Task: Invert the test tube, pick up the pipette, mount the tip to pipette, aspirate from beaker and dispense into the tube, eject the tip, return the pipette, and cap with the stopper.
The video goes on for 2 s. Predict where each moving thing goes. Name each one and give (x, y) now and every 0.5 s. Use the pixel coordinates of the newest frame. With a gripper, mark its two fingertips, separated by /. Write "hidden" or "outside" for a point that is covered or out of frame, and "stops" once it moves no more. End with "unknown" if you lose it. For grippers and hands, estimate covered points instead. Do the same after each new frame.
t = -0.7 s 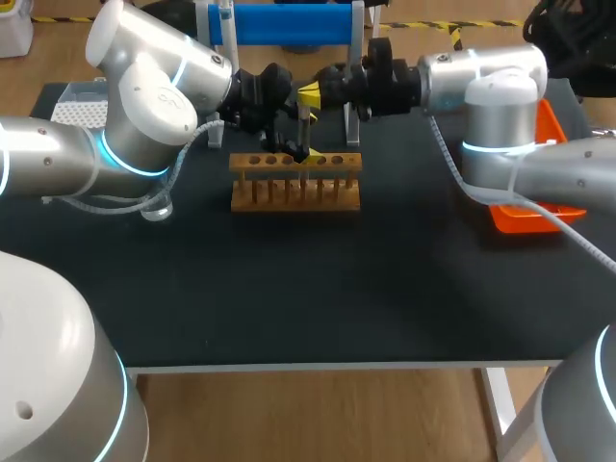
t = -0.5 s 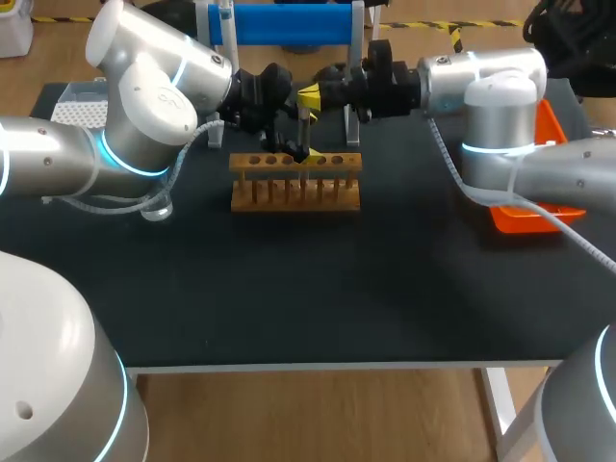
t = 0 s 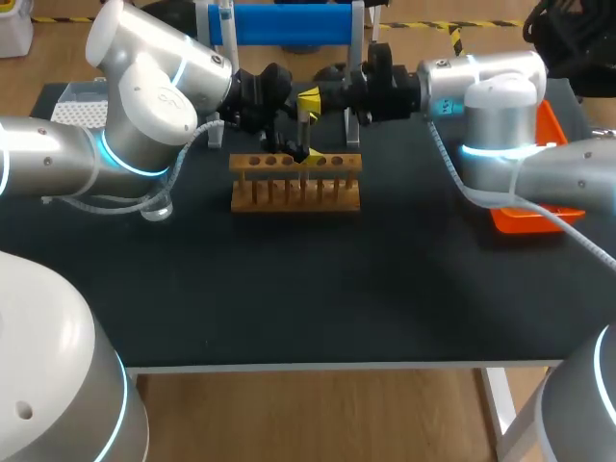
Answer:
robot's right gripper: (295, 104)/(295, 104) (299, 90)/(299, 90) (338, 89)/(337, 67) (377, 111)/(379, 79) (377, 113)/(379, 80)

